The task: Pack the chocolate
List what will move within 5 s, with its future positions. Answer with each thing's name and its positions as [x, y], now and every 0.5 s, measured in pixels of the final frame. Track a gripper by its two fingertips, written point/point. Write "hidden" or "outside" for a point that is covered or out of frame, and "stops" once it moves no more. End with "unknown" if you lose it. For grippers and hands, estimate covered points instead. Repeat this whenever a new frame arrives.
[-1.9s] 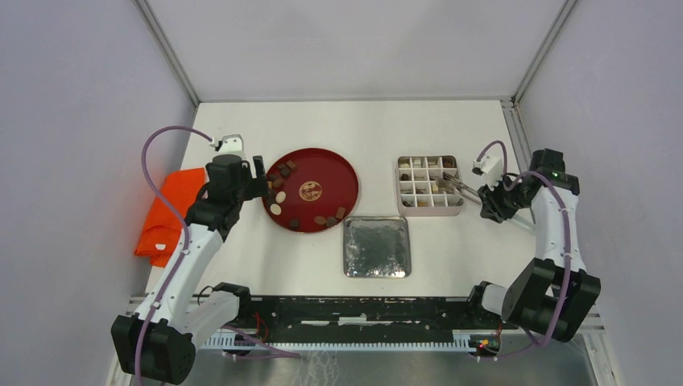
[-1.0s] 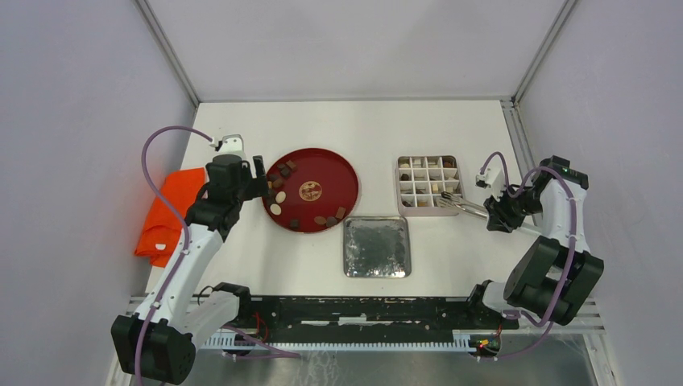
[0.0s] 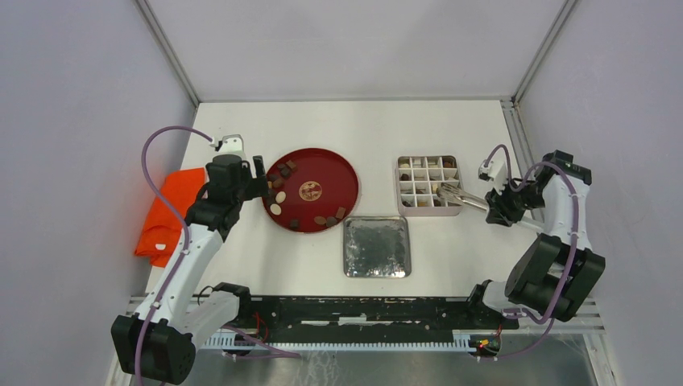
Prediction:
metal tongs: [487, 207] [448, 200] [362, 200] [328, 194] [311, 193] [308, 192] [311, 190] [319, 188] [332, 187] [421, 184] [489, 208]
dark chocolate piece: [268, 186] [268, 186] [268, 186] [268, 186] [268, 186] [268, 186] [270, 184] [273, 181] [282, 176] [373, 164] [447, 188]
robot's left gripper: [233, 183]/[262, 179] [233, 183]/[262, 179] [232, 184]/[261, 179] [226, 184]/[255, 178] [214, 182]/[244, 175] [214, 182]/[244, 175] [214, 183]/[244, 175] [214, 183]/[244, 175] [216, 183]/[246, 175] [218, 182]/[248, 175] [222, 182]/[251, 175]
robot's right gripper: [486, 219]/[491, 211] [445, 208]/[448, 200] [363, 208]/[364, 199] [333, 202]/[334, 193] [315, 202]/[317, 193] [311, 204]/[314, 195] [309, 205]/[311, 197] [310, 204]/[312, 196] [336, 194]/[338, 186] [421, 190]/[425, 182] [494, 221]/[499, 214]

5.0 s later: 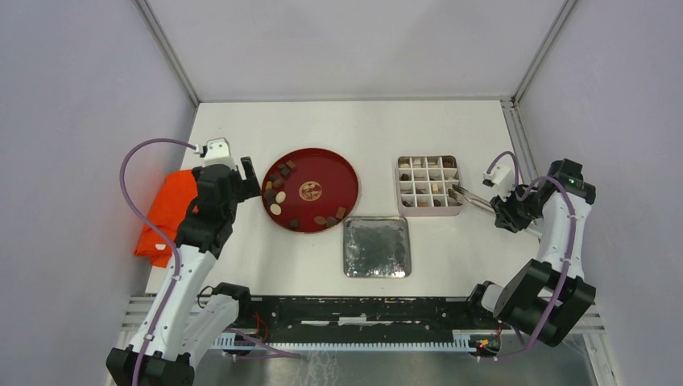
metal tongs: [494, 210] [498, 212] [498, 212] [499, 211] [499, 207] [500, 195] [495, 193] [491, 195] [487, 193] stops
robot's right gripper: [495, 222]/[500, 216] [501, 224]/[505, 217] [501, 224]/[505, 217] [501, 223]/[505, 216] [501, 222]/[505, 214] [496, 202]/[501, 197] [487, 199]/[492, 199] [481, 201]/[487, 202] [476, 196]/[491, 198] [477, 193]/[496, 194] [473, 166]/[480, 163]

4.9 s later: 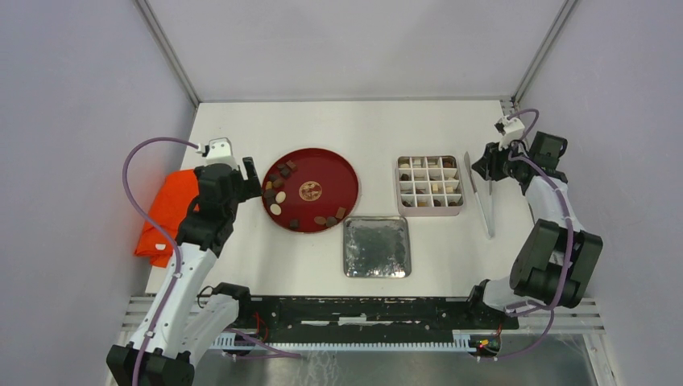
pink tin box with compartments: [429, 186] [430, 186] [433, 186] [436, 186] [435, 178] [432, 169] [431, 167] [431, 167] [430, 168] [428, 184] [427, 188]
brown chocolate piece: [439, 203] [440, 203] [445, 202] [451, 202] [451, 195] [449, 189] [449, 190] [449, 190] [448, 190] [442, 203] hidden
dark chocolate piece: [452, 203] [454, 202] [459, 200] [464, 197] [465, 190] [464, 184] [463, 183] [463, 183] [462, 184] [457, 199] [458, 199]
robot's left gripper: [224, 182]/[253, 176] [224, 182]/[254, 176] [224, 182]/[254, 176] [224, 182]/[254, 176] [225, 182]/[255, 177] [226, 183]/[255, 178] [226, 183]/[255, 178] [226, 183]/[255, 178] [226, 183]/[256, 178] [226, 183]/[256, 178] [253, 178]/[278, 174]
robot's right gripper: [472, 166]/[480, 163] [460, 170]/[467, 167] [455, 176]/[460, 175] [459, 173]/[459, 173] [462, 148]/[462, 148] [457, 148]/[457, 148] [459, 142]/[459, 142] [458, 141]/[458, 141] [458, 144]/[458, 144] [454, 169]/[455, 169] [462, 153]/[474, 150]

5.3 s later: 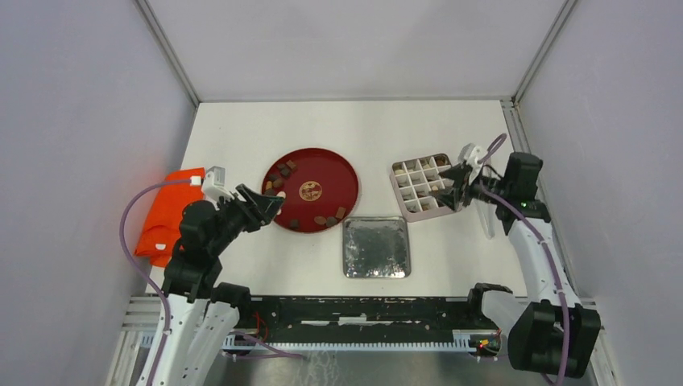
square tin lid with rabbit print: [377, 246] [377, 246] [377, 246] [377, 247] [377, 248] [377, 249] [377, 250] [375, 243] [373, 236] [371, 229] [369, 224]
robot's left gripper: [272, 202]/[284, 197] [302, 225]/[315, 220] [338, 234]/[356, 235] [341, 239]/[352, 240] [346, 240]/[346, 240] [346, 238]/[346, 238] [348, 233]/[348, 233] [345, 231]/[345, 231] [338, 223]/[338, 223] [338, 215]/[338, 215] [336, 211]/[336, 211]
robot's right gripper: [429, 192]/[438, 175] [419, 222]/[422, 205] [422, 219]/[426, 202] [422, 219]/[426, 203] [422, 220]/[426, 205] [423, 225]/[425, 209] [424, 227]/[425, 210] [426, 221]/[427, 203] [431, 205]/[433, 183] [432, 198]/[435, 175] [432, 193]/[435, 169]

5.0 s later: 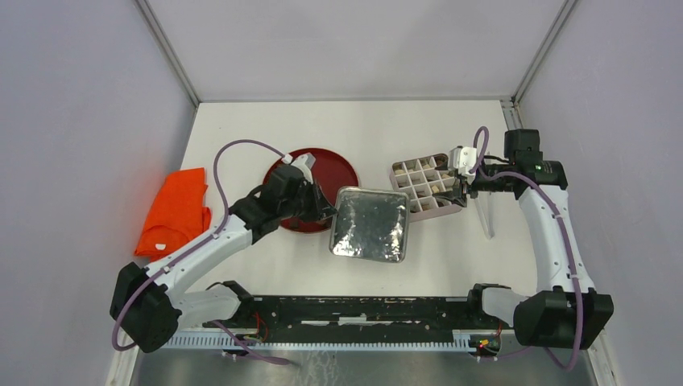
square tin lid with rabbit print: [369, 224] [368, 219] [369, 219] [373, 217] [377, 216] [382, 209] [384, 210] [386, 210] [389, 211] [386, 212] [395, 185]
robot's left gripper: [336, 211]/[336, 211] [336, 207]/[336, 207] [336, 207]/[336, 207] [342, 202]/[342, 202] [346, 200]/[346, 200] [353, 195]/[353, 195] [357, 194]/[357, 194] [362, 196]/[362, 196] [358, 196]/[370, 189] [309, 159]/[332, 155] [264, 170]/[291, 170]
robot's right gripper: [432, 193]/[435, 169] [432, 192]/[434, 164] [433, 193]/[436, 156] [434, 192]/[435, 156] [431, 192]/[429, 157] [427, 204]/[418, 173] [423, 212]/[411, 183] [410, 211]/[402, 196] [406, 210]/[404, 208] [409, 216]/[408, 213] [413, 185]/[413, 182]

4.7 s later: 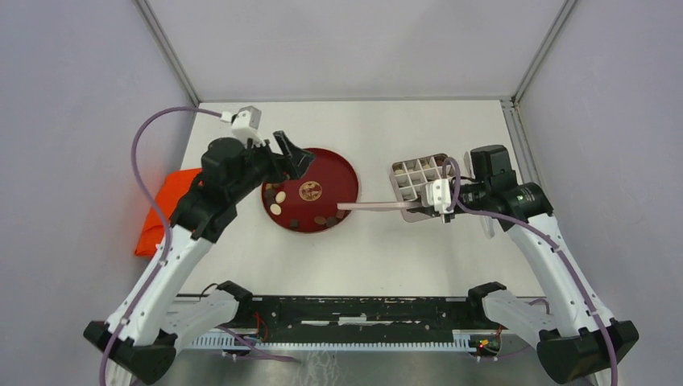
pink tin box with compartments: [427, 188] [427, 188] [427, 188] [427, 188] [427, 188] [425, 189] [411, 203] stops
square tin lid with rabbit print: [382, 206] [402, 175] [422, 151] [447, 145] [452, 144] [453, 144] [441, 163] [433, 172] [409, 195] stops
dark chocolate piece: hidden hidden [458, 199] [458, 199] [458, 199] [455, 203] [435, 222] [432, 222] hidden hidden hidden
robot's left gripper: [288, 157]/[313, 154] [275, 173]/[300, 175] [323, 193]/[342, 192] [382, 199]/[397, 198] [395, 195]/[406, 193] [398, 197]/[398, 196] [377, 205]/[378, 205] [362, 195]/[375, 195] [355, 202]/[376, 203] [354, 201]/[373, 201] [364, 204]/[382, 204]
robot's right gripper: [407, 208]/[406, 205] [418, 172]/[419, 170] [432, 159]/[432, 158] [457, 154]/[458, 153] [462, 151]/[463, 150] [461, 152]/[462, 152] [448, 173]/[449, 172] [439, 181]/[440, 181] [419, 200]/[419, 200] stops

